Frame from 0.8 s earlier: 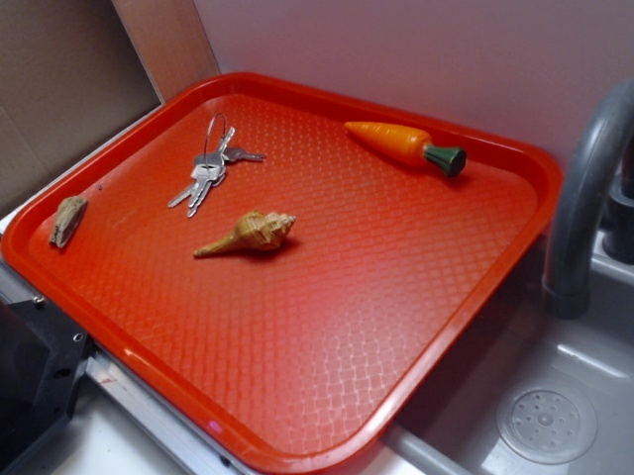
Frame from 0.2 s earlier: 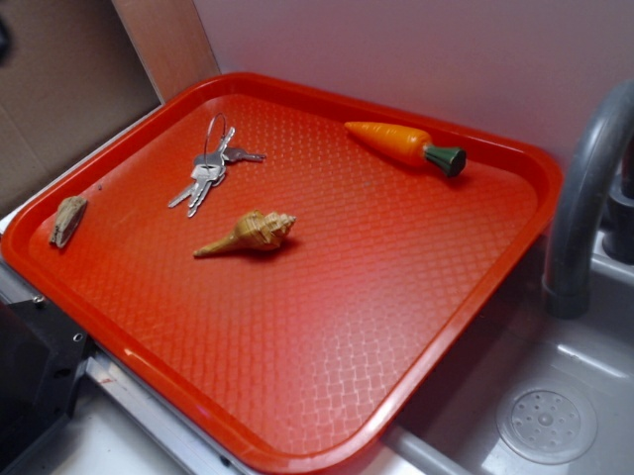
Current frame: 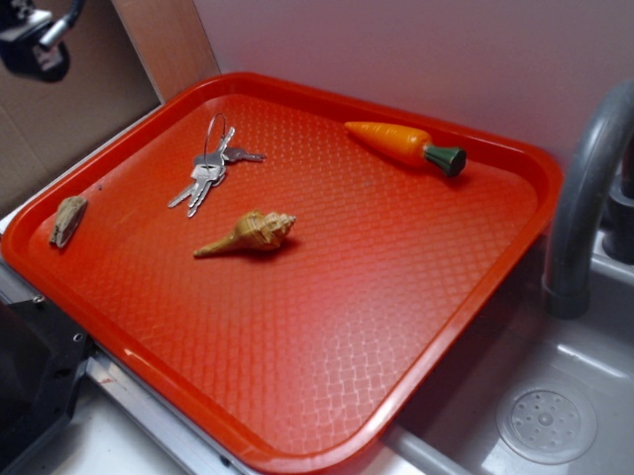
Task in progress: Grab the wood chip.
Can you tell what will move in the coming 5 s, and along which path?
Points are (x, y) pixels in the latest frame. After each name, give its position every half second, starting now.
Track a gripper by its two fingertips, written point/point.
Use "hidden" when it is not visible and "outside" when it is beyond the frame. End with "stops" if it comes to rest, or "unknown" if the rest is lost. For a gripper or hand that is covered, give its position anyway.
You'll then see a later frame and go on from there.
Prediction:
brown wood chip: (67, 221) (67, 221) (67, 221) (67, 221) (71, 219) (77, 215) (76, 214) (70, 218) (64, 222) (65, 221) (83, 229)
black robot gripper: (0, 59)/(32, 71) (7, 122)/(56, 133) (12, 161)/(72, 171) (20, 170)/(81, 178) (55, 213)/(121, 213) (73, 205)/(139, 204) (85, 191)/(150, 190) (48, 206)/(112, 205) (10, 221)/(75, 221) (37, 205)/(105, 199) (57, 227)/(121, 216)

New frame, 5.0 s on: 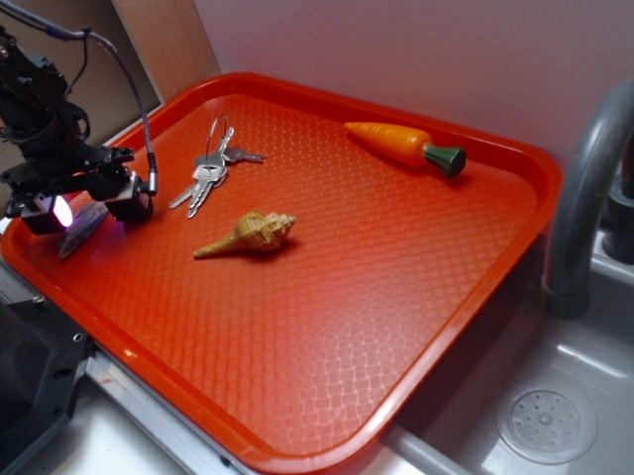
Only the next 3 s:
brown wood chip: (83, 229) (85, 229) (94, 226) (110, 220) (110, 219) (82, 168) (47, 45)
black robot gripper: (57, 227)/(121, 216) (57, 233)/(120, 225) (69, 234)/(120, 229) (91, 227)/(120, 226) (91, 225)/(120, 225) (58, 168)/(93, 176) (28, 47)/(61, 53)

